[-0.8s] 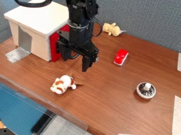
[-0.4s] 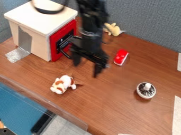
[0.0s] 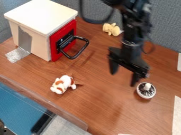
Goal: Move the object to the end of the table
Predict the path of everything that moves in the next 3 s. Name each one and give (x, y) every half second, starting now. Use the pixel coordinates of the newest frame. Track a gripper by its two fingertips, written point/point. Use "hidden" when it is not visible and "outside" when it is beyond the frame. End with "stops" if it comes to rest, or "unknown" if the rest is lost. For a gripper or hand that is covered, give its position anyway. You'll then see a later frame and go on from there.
black and white spinning top: (146, 90) (147, 91) (147, 91) (147, 92) (139, 92) (121, 95) (105, 107)
black robot gripper: (113, 74)/(132, 86) (126, 80)/(141, 89) (139, 86)/(150, 93) (142, 90)/(151, 94) (135, 91)/(142, 94) (116, 95)/(123, 98) (99, 105)/(105, 110)

